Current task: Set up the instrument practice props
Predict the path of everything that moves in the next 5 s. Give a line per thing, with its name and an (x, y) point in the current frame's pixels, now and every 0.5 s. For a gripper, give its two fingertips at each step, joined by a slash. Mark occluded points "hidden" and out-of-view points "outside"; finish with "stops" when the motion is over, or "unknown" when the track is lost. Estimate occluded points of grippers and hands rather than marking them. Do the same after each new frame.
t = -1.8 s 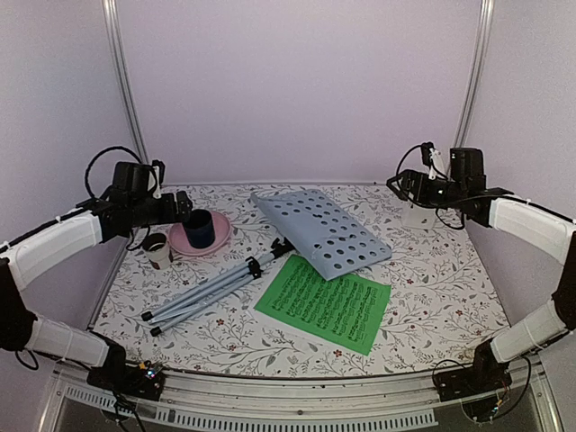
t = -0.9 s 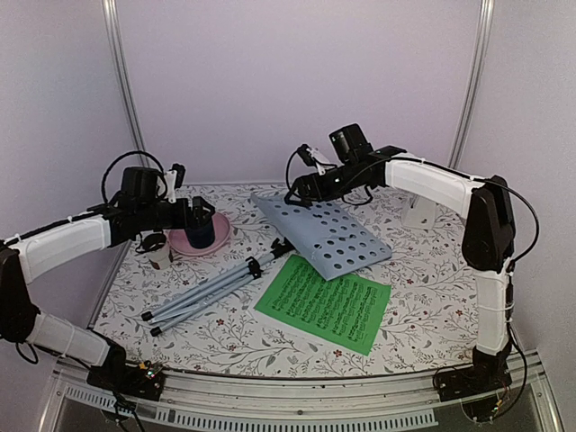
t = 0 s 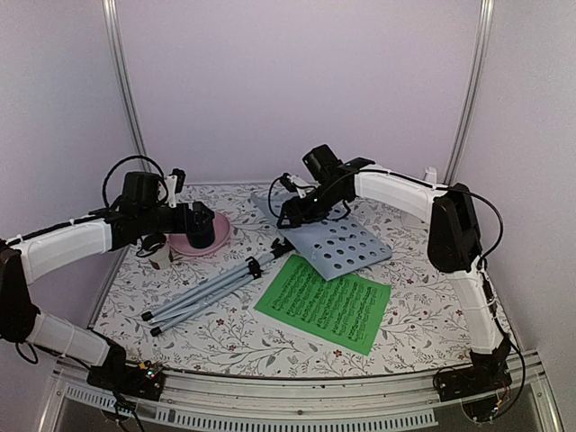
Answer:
light blue tripod music stand: (284, 249) (284, 249) (284, 249) (285, 243) (282, 208) (266, 151) (253, 118) (250, 112) (249, 114) (246, 117) (242, 117)
robot's left gripper: (187, 217)/(214, 216) (188, 219)/(215, 218) (189, 223)/(216, 221) (190, 221)/(216, 219) (183, 203)/(208, 200) (196, 209)/(212, 213) (213, 209)/(226, 217) (215, 198)/(227, 206) (230, 188)/(238, 195) (230, 187)/(243, 197) (218, 215)/(223, 219)
robot's right gripper: (279, 227)/(296, 223) (280, 238)/(288, 235) (286, 237)/(288, 237) (290, 229)/(290, 229) (291, 186)/(291, 186) (271, 137)/(271, 137) (251, 118)/(251, 117) (251, 115)/(251, 114) (247, 122)/(247, 122) (246, 123)/(246, 122) (239, 121)/(239, 121)

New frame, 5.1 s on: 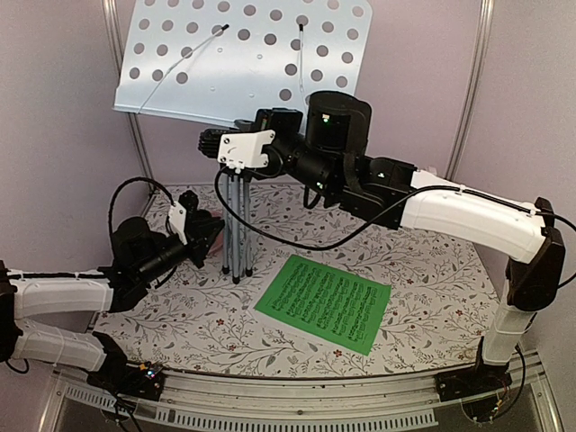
robot's left gripper: (221, 221)/(224, 223) (233, 215)/(235, 216) (238, 215)/(242, 220) (239, 208)/(250, 219) (235, 199)/(248, 213) (226, 199)/(236, 210) (244, 195)/(247, 198) stops
robot's right gripper: (239, 120)/(239, 119) (238, 128)/(238, 127) (238, 132)/(239, 131) (240, 130)/(240, 129) (243, 128)/(243, 127) (243, 126)/(243, 125) (242, 126)/(242, 125) (242, 129)/(251, 96) (274, 103)/(318, 39) (296, 240)/(312, 203) (281, 228)/(292, 211)

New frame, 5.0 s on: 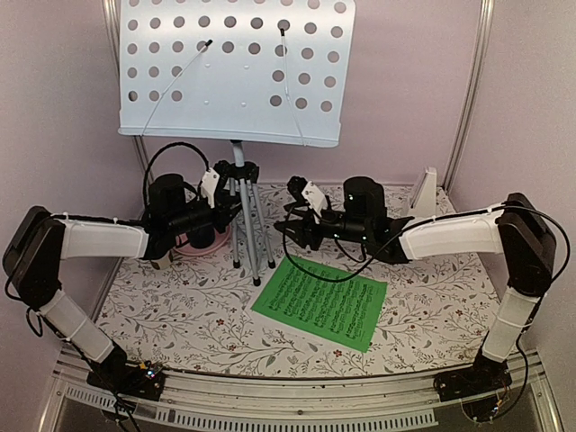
light blue tripod music stand: (237, 122) (236, 122) (236, 122) (246, 120) (254, 111) (270, 110) (278, 109) (277, 108) (284, 108) stops
robot's left gripper: (245, 197)/(247, 199) (245, 197)/(247, 199) (244, 196)/(247, 198) (249, 190)/(251, 192) (257, 177)/(259, 179) (271, 176)/(272, 178) (277, 170)/(278, 173) (254, 173)/(261, 182) (237, 203)/(250, 213) (267, 225)/(279, 235) (282, 236)/(284, 237)
robot's right gripper: (276, 225)/(287, 209) (256, 216)/(264, 205) (258, 212)/(260, 209) (265, 206)/(268, 203) (276, 193)/(279, 190) (295, 192)/(298, 189) (300, 187)/(303, 184) stops

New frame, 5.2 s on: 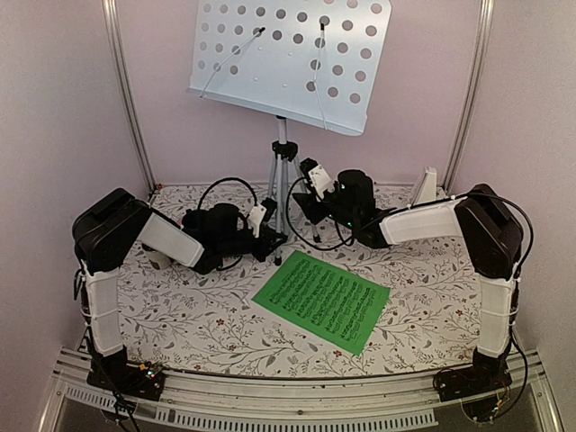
robot's left gripper: (283, 236)/(285, 238) (281, 237)/(283, 238) (280, 236)/(282, 238) (278, 236)/(280, 237) (264, 236)/(266, 237) (257, 238)/(259, 240) (258, 237)/(259, 239) (261, 235)/(265, 239) (261, 226)/(269, 233) (264, 234)/(266, 236) (258, 238)/(260, 240)
robot's right gripper: (296, 194)/(309, 185) (320, 202)/(333, 189) (305, 213)/(314, 201) (301, 213)/(305, 208) (296, 219)/(298, 215) (301, 222)/(303, 218) (318, 217)/(320, 214) (324, 221)/(330, 211) (324, 222)/(331, 211) (328, 218)/(330, 216) (332, 221)/(334, 219)

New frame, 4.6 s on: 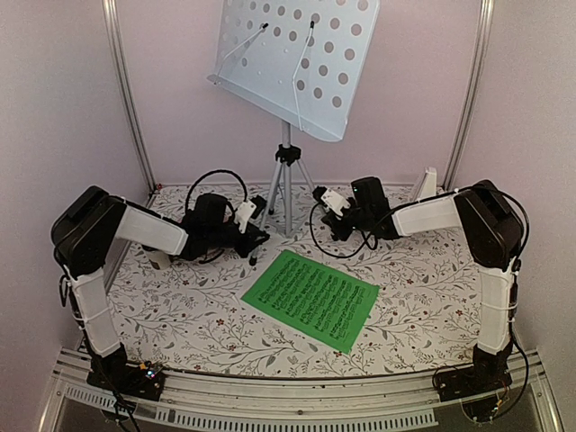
green sheet music: (311, 299) (311, 299) (311, 299) (311, 299) (311, 299) (311, 299) (316, 300) (333, 300) (339, 301) stops
robot's left gripper: (263, 234)/(265, 236) (257, 239)/(260, 241) (257, 240)/(259, 242) (251, 239)/(257, 243) (237, 235)/(250, 243) (224, 269)/(237, 273) (246, 290)/(255, 294) (266, 301)/(277, 308) (242, 236)/(256, 244) (254, 237)/(258, 240) (253, 241)/(255, 243)
robot's right gripper: (328, 218)/(330, 216) (335, 222)/(336, 219) (337, 222)/(339, 220) (355, 217)/(368, 200) (310, 237)/(324, 218) (304, 255)/(318, 238) (330, 224)/(347, 211) (341, 222)/(357, 210) (324, 224)/(337, 210) (320, 222)/(326, 213) (327, 221)/(329, 218)

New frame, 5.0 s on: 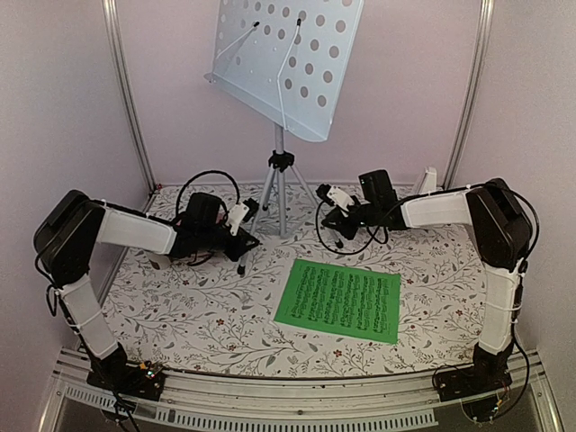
light blue tripod music stand: (283, 112) (292, 115) (302, 117) (312, 116) (312, 116) (312, 116) (310, 116) (296, 117) (291, 117) (287, 119) (286, 120)
green sheet music: (339, 301) (339, 301) (349, 301) (365, 301) (367, 301) stops
robot's left gripper: (253, 241)/(255, 243) (270, 253)/(272, 255) (290, 260)/(293, 261) (295, 289)/(310, 301) (253, 217)/(267, 228) (267, 195)/(274, 210) (272, 212)/(272, 214) (256, 218)/(256, 220) (254, 218)/(255, 221) (250, 221)/(252, 224) (244, 194)/(252, 210)
robot's right gripper: (327, 221)/(329, 218) (336, 221)/(338, 219) (341, 218)/(342, 215) (345, 215)/(358, 199) (344, 198)/(365, 181) (343, 209)/(363, 196) (342, 212)/(360, 200) (321, 247)/(332, 236) (300, 270)/(307, 260) (289, 280)/(296, 270) (289, 274)/(300, 259)

